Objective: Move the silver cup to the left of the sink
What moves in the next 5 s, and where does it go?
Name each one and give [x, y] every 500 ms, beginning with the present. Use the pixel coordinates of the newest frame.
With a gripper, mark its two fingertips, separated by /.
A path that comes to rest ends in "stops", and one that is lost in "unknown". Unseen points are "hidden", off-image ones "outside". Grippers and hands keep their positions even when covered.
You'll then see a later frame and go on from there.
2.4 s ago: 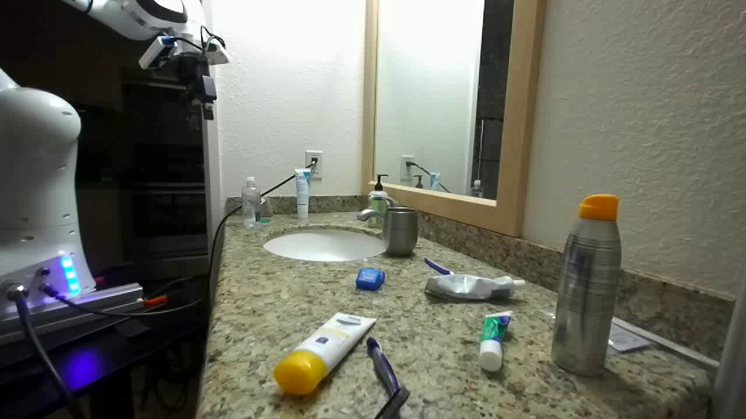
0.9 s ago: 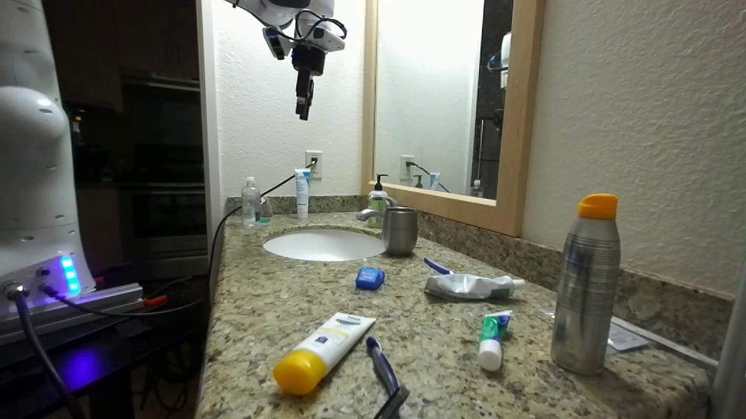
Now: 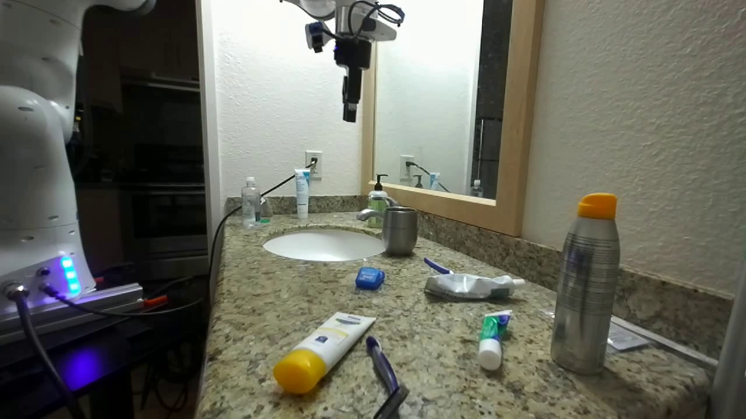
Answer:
gripper: [351, 122]/[346, 121] [402, 178]/[404, 177] [410, 181]/[415, 181] [389, 189]/[394, 192] [374, 191]/[381, 193] [382, 201]/[392, 200] [390, 190]/[402, 189] [394, 190]/[407, 189] [400, 194]/[416, 193] [392, 214]/[408, 214] [399, 222]/[410, 222]

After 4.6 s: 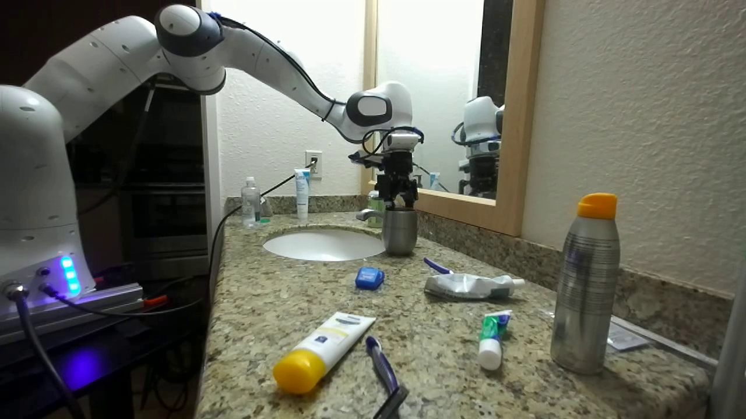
silver cup: [400, 232] [399, 231] [393, 228] [402, 160] [376, 122] [347, 113] [321, 121] [292, 131] [289, 138] [296, 149] [328, 137]
gripper: [392, 217]/[409, 217] [399, 224]/[409, 223] [400, 227]/[401, 227] [411, 164]/[412, 165] [380, 121]/[380, 121] [343, 113]/[342, 113] [321, 126]/[320, 126] [282, 133]/[280, 133] [283, 141]/[282, 141] [297, 147]/[296, 147] [329, 135]/[329, 135]

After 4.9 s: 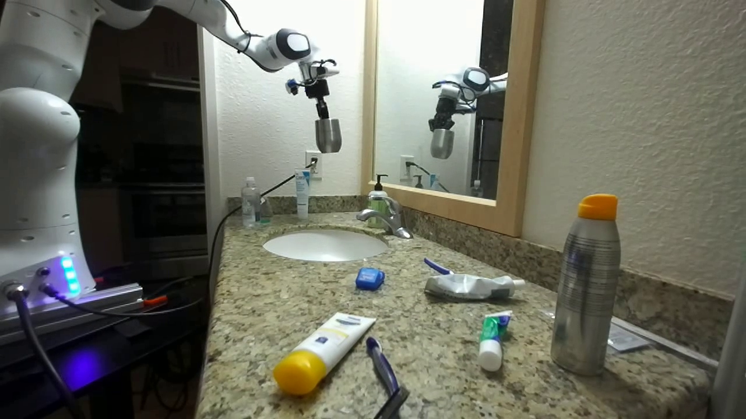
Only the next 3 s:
silver cup: [328, 135] [330, 154] [336, 172] [340, 182] [341, 194] [344, 203] [347, 206]
gripper: [328, 134]/[328, 134] [331, 151]/[331, 151] [340, 172]/[340, 171] [341, 179]/[341, 179] [342, 191]/[342, 191] [347, 201]/[348, 200] [350, 202]/[352, 200]

